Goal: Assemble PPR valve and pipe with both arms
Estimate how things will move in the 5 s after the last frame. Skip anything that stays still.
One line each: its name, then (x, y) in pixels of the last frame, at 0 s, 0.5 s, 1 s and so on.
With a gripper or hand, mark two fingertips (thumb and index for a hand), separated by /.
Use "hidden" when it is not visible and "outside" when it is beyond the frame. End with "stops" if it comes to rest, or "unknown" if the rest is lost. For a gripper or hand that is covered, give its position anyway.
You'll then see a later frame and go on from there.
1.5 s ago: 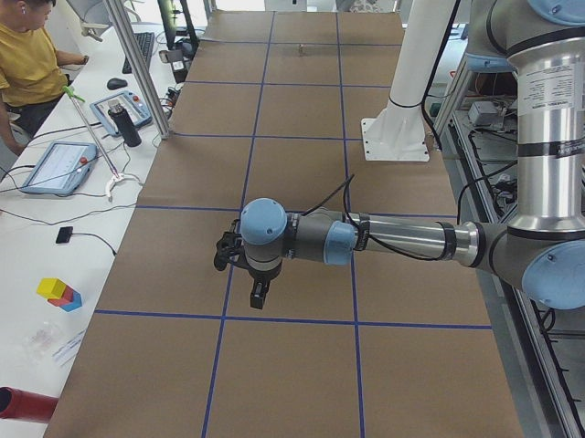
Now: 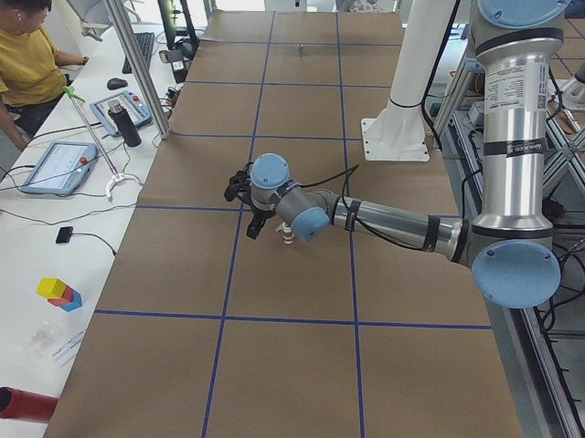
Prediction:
white PPR valve: (287, 232) (287, 232) (287, 232) (287, 232) (287, 232) (287, 231) (284, 221) (282, 201) (285, 166) (289, 130) (284, 128)
hand on the left: (27, 145)/(26, 152) (27, 145)/(26, 152) (27, 145)/(26, 152) (27, 145)/(26, 152) (27, 145)/(26, 152) (34, 129)/(35, 136) (41, 69)/(48, 72) (38, 28)/(47, 26) (36, 31)/(43, 26) (34, 34)/(38, 26) (32, 34)/(38, 28)
robot's left gripper: (255, 234)/(269, 210) (271, 230)/(281, 209) (279, 237)/(289, 217) (282, 239)/(293, 220) (284, 239)/(293, 223) (285, 238)/(293, 224) (285, 230)/(290, 221) (278, 204)/(282, 195) (283, 162)/(283, 153) (291, 133)/(289, 126) (288, 126)/(286, 120)

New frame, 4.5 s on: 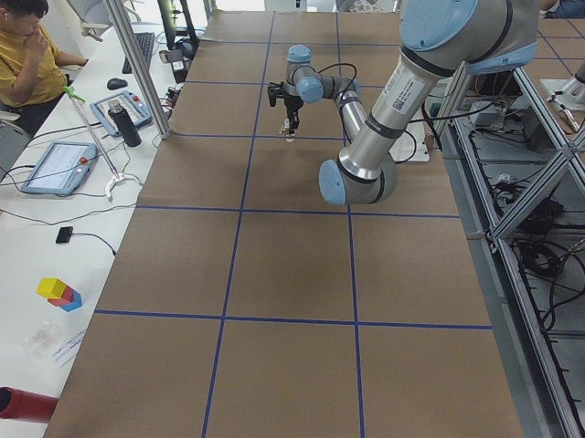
hand on the left: (34, 34)/(38, 26) (32, 34)/(38, 28) (30, 35)/(37, 31) (27, 32)/(34, 28) (25, 29)/(31, 23) (23, 26)/(29, 21) (23, 26)/(29, 21) (34, 36)/(44, 33) (47, 49)/(59, 48) (48, 52)/(58, 53) (48, 51)/(57, 53)
robot's left gripper: (291, 134)/(289, 126) (288, 126)/(286, 120) (283, 127)/(282, 121) (280, 131)/(279, 124) (280, 131)/(280, 124) (281, 131)/(280, 124) (281, 130)/(280, 116) (274, 124)/(276, 110) (263, 142)/(270, 128) (250, 191)/(265, 174) (241, 267)/(261, 243)

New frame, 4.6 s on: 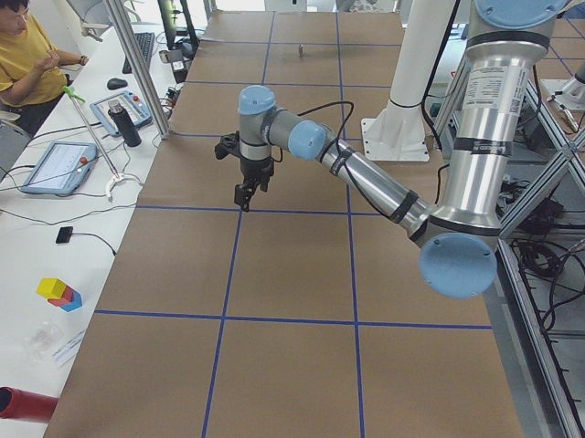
short metal pipe fitting: (301, 48) (301, 48) (301, 48) (301, 48) (301, 48) (301, 48) (301, 48) (300, 49) (300, 49) (292, 49) (284, 51)
hand on the right: (82, 59)/(87, 62) (72, 56)/(77, 60) (61, 52)/(67, 58) (55, 50)/(62, 56) (55, 50)/(61, 56) (54, 49)/(61, 55) (54, 49)/(60, 55) (54, 50)/(61, 55) (55, 50)/(61, 55) (60, 51)/(69, 57) (66, 52)/(77, 59)
robot's left gripper: (246, 209)/(263, 191) (242, 282)/(261, 256) (243, 295)/(262, 267) (243, 294)/(262, 267) (243, 294)/(262, 267) (243, 295)/(262, 267) (243, 295)/(262, 267) (243, 295)/(262, 267) (244, 296)/(263, 268) (250, 301)/(265, 271) (279, 312)/(285, 279)
robot's right gripper: (295, 9)/(294, 2) (298, 24)/(297, 16) (301, 38)/(301, 30) (302, 48)/(301, 40) (303, 52)/(302, 45) (300, 55)/(300, 49) (299, 56)/(299, 50) (300, 55)/(300, 51) (299, 53)/(299, 51) (294, 53)/(294, 50) (281, 50)/(281, 48)

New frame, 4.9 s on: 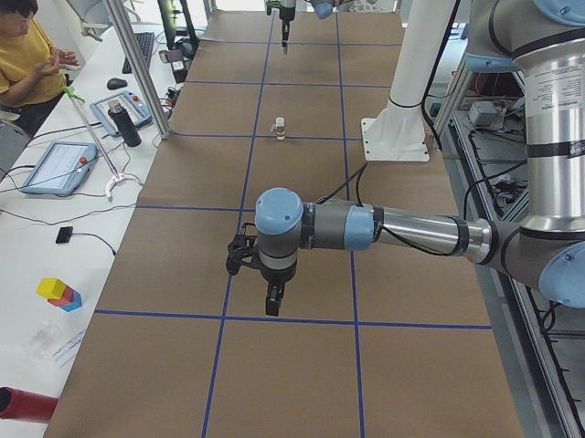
short metal pipe fitting: (285, 49) (280, 63) (276, 78) (277, 96) (279, 107) (282, 113) stops
hand on the left: (51, 57)/(58, 56) (49, 57)/(56, 57) (48, 54)/(55, 56) (50, 45)/(57, 47) (50, 41)/(58, 43) stops
hand on the right: (66, 52)/(77, 59) outside outside (57, 47)/(61, 51) (57, 45)/(61, 50) stops
robot's left gripper: (276, 311)/(282, 278) (286, 314)/(292, 281) stops
robot's right gripper: (283, 51)/(283, 48) (274, 59)/(275, 57) (272, 78)/(274, 75) (273, 95)/(276, 93) (277, 107)/(280, 104) (278, 113)/(282, 109) stops

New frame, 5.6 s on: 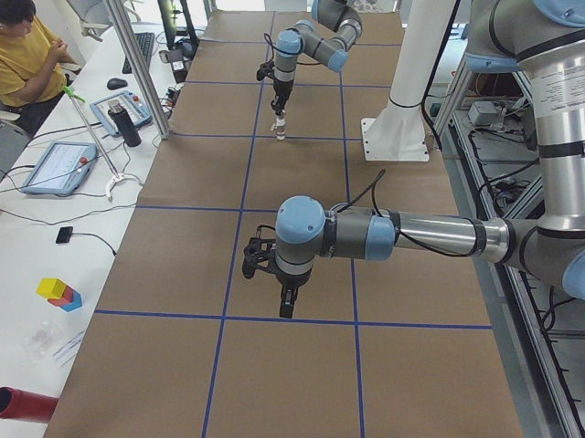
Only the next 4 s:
hand on the left: (58, 44)/(66, 46) (66, 46)/(75, 48) (74, 49)/(84, 50) (80, 51)/(91, 52) (80, 51)/(91, 53) (80, 51)/(91, 53) (79, 48)/(90, 51) (78, 41)/(88, 42) (77, 33)/(87, 34)
hand on the right: (59, 40)/(65, 45) (68, 43)/(75, 47) (77, 47)/(85, 49) (84, 49)/(93, 51) stops
robot's left gripper: (286, 312)/(292, 278) (286, 312)/(292, 279) (287, 315)/(293, 281) (290, 322)/(295, 289) (296, 328)/(300, 294) (293, 322)/(298, 288) stops
robot's right gripper: (277, 116)/(280, 112) (274, 117)/(282, 107) (258, 100)/(268, 89) (234, 62)/(243, 52) (238, 27)/(241, 18) (267, 15)/(265, 6) (290, 11)/(289, 2) (295, 8)/outside (295, 6)/outside

